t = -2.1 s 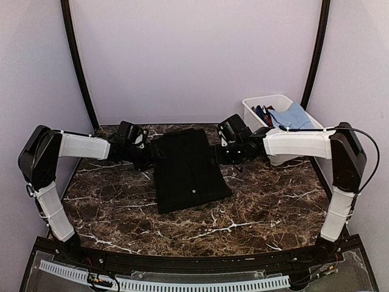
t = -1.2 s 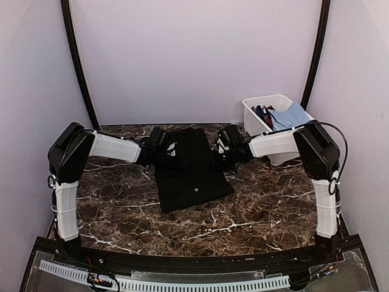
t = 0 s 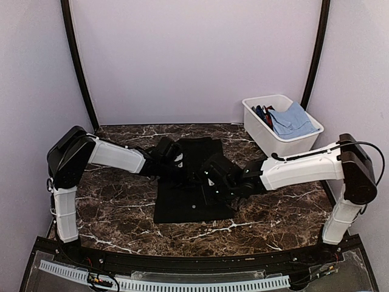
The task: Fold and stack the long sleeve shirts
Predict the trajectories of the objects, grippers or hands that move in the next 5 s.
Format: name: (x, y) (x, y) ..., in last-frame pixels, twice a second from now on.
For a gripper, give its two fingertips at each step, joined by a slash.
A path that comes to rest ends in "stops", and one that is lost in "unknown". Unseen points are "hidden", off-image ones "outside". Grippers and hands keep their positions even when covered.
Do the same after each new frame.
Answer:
robot's left gripper: (195, 185)/(201, 182) (199, 184)/(205, 181) (187, 166)/(195, 162) (156, 185)/(163, 180) (152, 197)/(159, 192) (154, 195)/(161, 191) (159, 185)/(164, 183) (154, 190)/(162, 187) (161, 186)/(165, 185) (164, 183)/(165, 183) (166, 182)/(167, 182)
robot's right gripper: (200, 198)/(209, 196) (213, 217)/(223, 215) (211, 208)/(221, 206) (188, 213)/(197, 210) (188, 224)/(198, 218) (198, 188)/(210, 187) (216, 180)/(225, 180) (220, 184)/(227, 183) (221, 183)/(224, 183) (224, 177)/(224, 177) (228, 182)/(228, 182)

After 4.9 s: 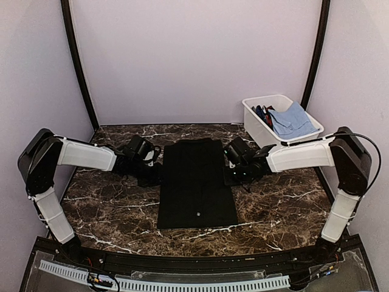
black button-up shirt: (197, 185) (197, 184) (197, 184) (197, 184) (197, 184) (197, 184) (197, 184) (197, 184) (197, 184) (198, 187) (198, 195)
robot's left gripper: (165, 182)/(166, 182) (164, 179)/(168, 178) (156, 177)/(164, 175) (157, 218)/(164, 216) (154, 229)/(160, 227) (154, 223)/(161, 221) (153, 226)/(160, 224) (157, 227)/(163, 225) (159, 227)/(162, 226) (161, 228)/(161, 227) (158, 237)/(158, 237)
robot's right gripper: (228, 180)/(228, 180) (229, 184)/(233, 184) (225, 188)/(231, 187) (226, 218)/(232, 217) (234, 223)/(240, 223) (234, 221)/(240, 221) (234, 223)/(241, 223) (232, 223)/(238, 223) (231, 224)/(235, 224) (235, 226)/(235, 226) (236, 238)/(236, 238)

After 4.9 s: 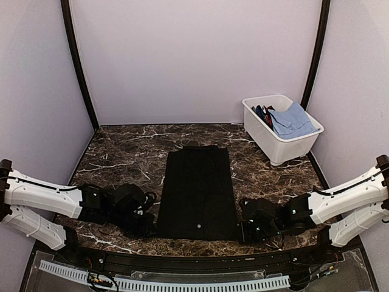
black button-up shirt: (198, 195) (197, 198) (197, 180) (199, 158) (198, 183) (197, 204) (198, 197) (197, 178) (198, 170) (196, 163) (197, 197)
robot's left gripper: (158, 235)/(159, 235) (155, 234)/(156, 234) (164, 192)/(164, 192) (176, 154)/(176, 154) (174, 175)/(174, 174) (166, 208)/(166, 207) (163, 193)/(164, 193) (166, 177)/(166, 177) (163, 152)/(164, 152) (171, 152)/(171, 152) (167, 179)/(168, 179)
robot's right gripper: (236, 236)/(236, 236) (236, 236)/(236, 236) (229, 186)/(229, 186) (218, 150)/(218, 150) (220, 177)/(220, 177) (223, 205)/(223, 205) (230, 190)/(230, 190) (231, 178)/(231, 178) (232, 151)/(232, 151) (221, 152)/(221, 152) (227, 180)/(227, 180)

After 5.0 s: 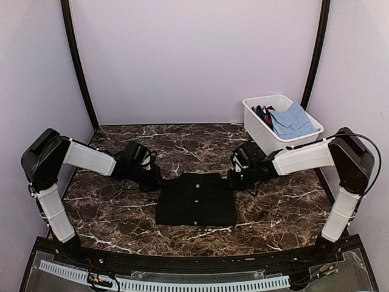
black button-up shirt: (197, 200) (198, 202) (197, 196) (197, 190) (197, 190) (197, 190) (197, 190) (197, 190) (197, 190) (195, 189) (181, 186)
robot's left gripper: (166, 185)/(166, 184) (163, 176)/(163, 175) (157, 164)/(166, 158) (165, 167)/(175, 162) (177, 185)/(186, 182) (175, 190)/(183, 186) (155, 186)/(165, 183) (155, 196)/(164, 193) (162, 195)/(167, 194) (162, 190)/(163, 190) (150, 178)/(151, 178)
robot's right gripper: (228, 186)/(228, 186) (233, 177)/(233, 177) (228, 164)/(239, 166) (211, 165)/(222, 164) (204, 172)/(214, 172) (208, 168)/(218, 168) (212, 163)/(224, 163) (225, 170)/(236, 170) (226, 175)/(237, 175) (222, 181)/(233, 181) (214, 185)/(218, 185)

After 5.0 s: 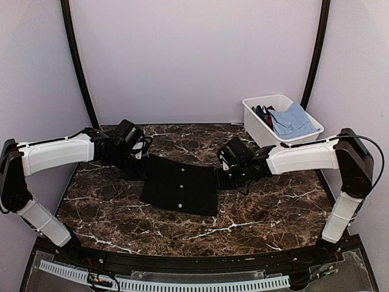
black button-up shirt: (181, 186) (168, 181) (157, 170) (161, 174) (163, 176) (178, 190) (182, 195) stops
robot's left gripper: (150, 178)/(151, 178) (143, 167)/(144, 167) (164, 145)/(164, 145) (175, 161)/(175, 161) (177, 163)/(178, 163) (212, 192)/(223, 192) (154, 168)/(165, 164) (144, 184)/(156, 181) (155, 196)/(165, 194) (160, 186)/(163, 186) (149, 185)/(163, 184)
robot's right gripper: (214, 185)/(218, 185) (194, 191)/(194, 191) (155, 192)/(156, 192) (165, 188)/(165, 189) (187, 174)/(188, 175) (229, 169)/(237, 173) (213, 186)/(225, 188) (205, 196)/(218, 196) (198, 197)/(210, 196) (200, 190)/(200, 190) (218, 198)/(227, 197)

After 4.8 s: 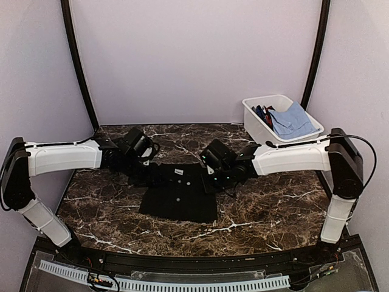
black button-up shirt: (180, 193) (186, 200) (186, 200) (185, 200) (185, 200) (185, 200) (179, 201) (153, 207) (138, 215) (136, 216) (129, 216)
robot's left gripper: (151, 184)/(164, 183) (152, 184)/(161, 182) (162, 186)/(168, 184) (159, 184)/(165, 182) (183, 172)/(194, 170) (207, 187)/(218, 186) (203, 188)/(214, 186) (166, 194)/(177, 191) (158, 198)/(170, 197) (146, 235)/(159, 233) (115, 236)/(127, 229)
robot's right gripper: (206, 188)/(207, 188) (220, 190)/(232, 189) (208, 183)/(214, 182) (210, 186)/(216, 185) (224, 162)/(237, 161) (249, 146)/(269, 149) (255, 150)/(276, 153) (249, 155)/(269, 157) (243, 158)/(263, 160) (243, 163)/(264, 165) (241, 168)/(260, 170)

